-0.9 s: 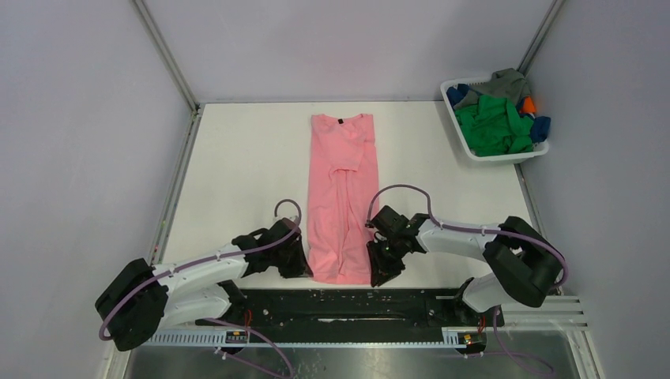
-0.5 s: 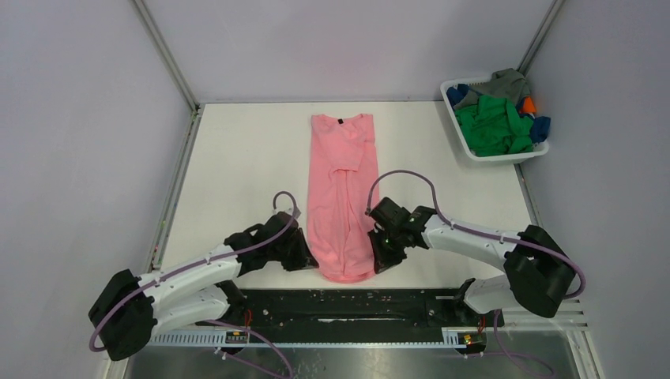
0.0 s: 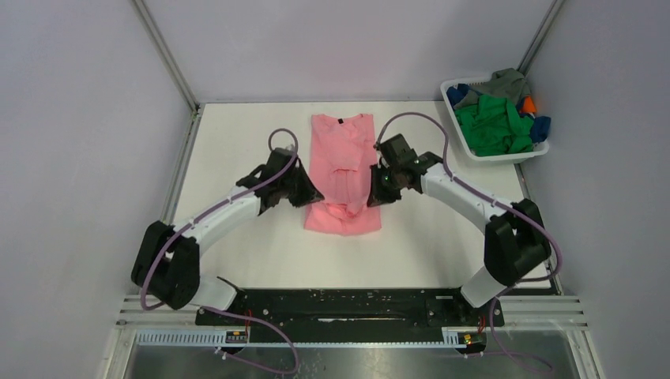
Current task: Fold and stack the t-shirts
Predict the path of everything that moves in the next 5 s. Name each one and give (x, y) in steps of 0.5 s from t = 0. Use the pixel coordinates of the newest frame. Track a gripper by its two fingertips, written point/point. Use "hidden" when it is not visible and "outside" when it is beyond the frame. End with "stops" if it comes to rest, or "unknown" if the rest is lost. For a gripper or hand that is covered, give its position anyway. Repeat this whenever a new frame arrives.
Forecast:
pink t-shirt: (343, 176) (342, 170) (342, 170) (342, 170) (343, 173) (349, 199) (350, 199) (351, 190) (353, 184) (356, 184) (307, 167)
robot's left gripper: (322, 198)/(322, 198) (312, 174)/(313, 174) (296, 169)/(318, 155) (296, 221)/(314, 211) (310, 221)/(311, 220) (305, 241)/(306, 241) (308, 196)/(309, 196) (312, 159)/(313, 159) (315, 152)/(327, 145) (324, 179)/(326, 178) (281, 159)/(282, 159)
robot's right gripper: (369, 204)/(370, 204) (367, 174)/(369, 175) (372, 163)/(395, 171) (365, 214)/(385, 219) (374, 220)/(374, 220) (385, 250)/(385, 250) (384, 206)/(384, 206) (385, 171)/(385, 171) (383, 145)/(398, 161) (391, 156)/(409, 173) (398, 150)/(418, 163)

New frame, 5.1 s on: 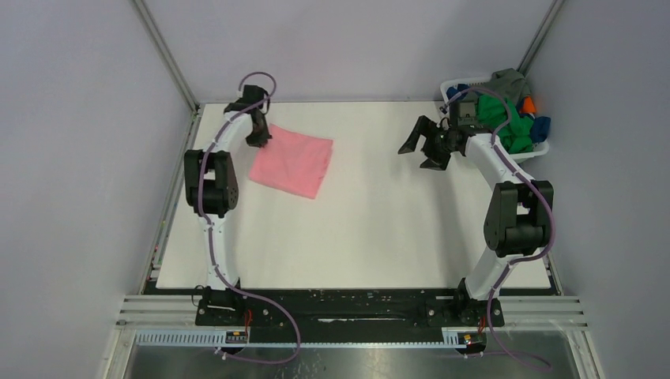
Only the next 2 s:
pink t-shirt: (291, 161) (247, 144) (241, 141) stops
robot's left gripper: (261, 146)/(262, 146) (215, 137)/(215, 137) (197, 137)/(218, 124) (250, 144)/(278, 131) (267, 198)/(294, 187)
robot's right gripper: (399, 152)/(420, 165) (406, 147)/(429, 159) (412, 145)/(436, 155) (419, 174)/(445, 185) (421, 206)/(447, 218)

